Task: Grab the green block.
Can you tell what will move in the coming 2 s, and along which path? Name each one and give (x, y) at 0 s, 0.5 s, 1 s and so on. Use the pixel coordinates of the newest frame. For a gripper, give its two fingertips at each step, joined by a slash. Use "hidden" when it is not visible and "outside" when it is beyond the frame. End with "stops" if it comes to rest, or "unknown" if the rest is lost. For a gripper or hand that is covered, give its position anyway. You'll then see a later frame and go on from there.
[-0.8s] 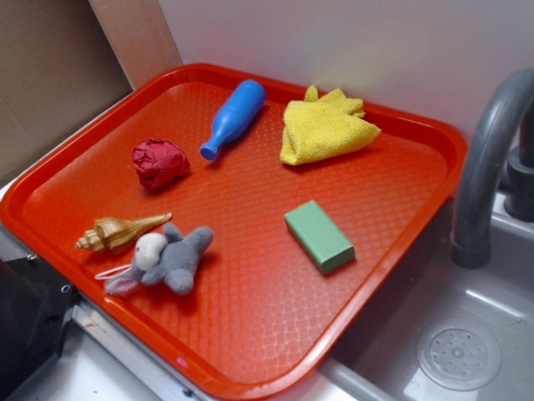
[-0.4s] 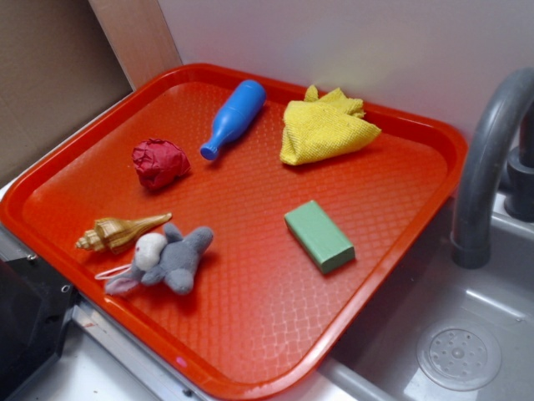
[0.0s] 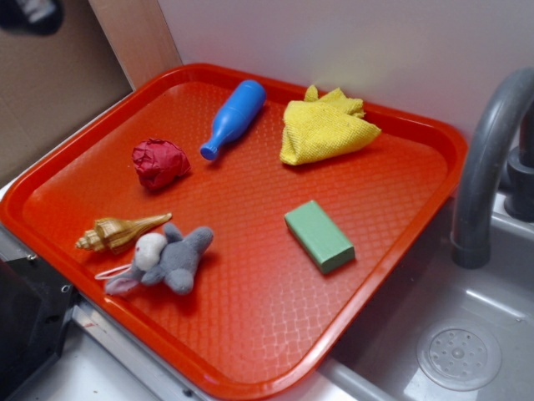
black robot gripper: (55, 25)/(121, 0) (136, 45)/(210, 15) (249, 106)/(323, 74) (266, 164)/(331, 139) (282, 221)/(340, 205)

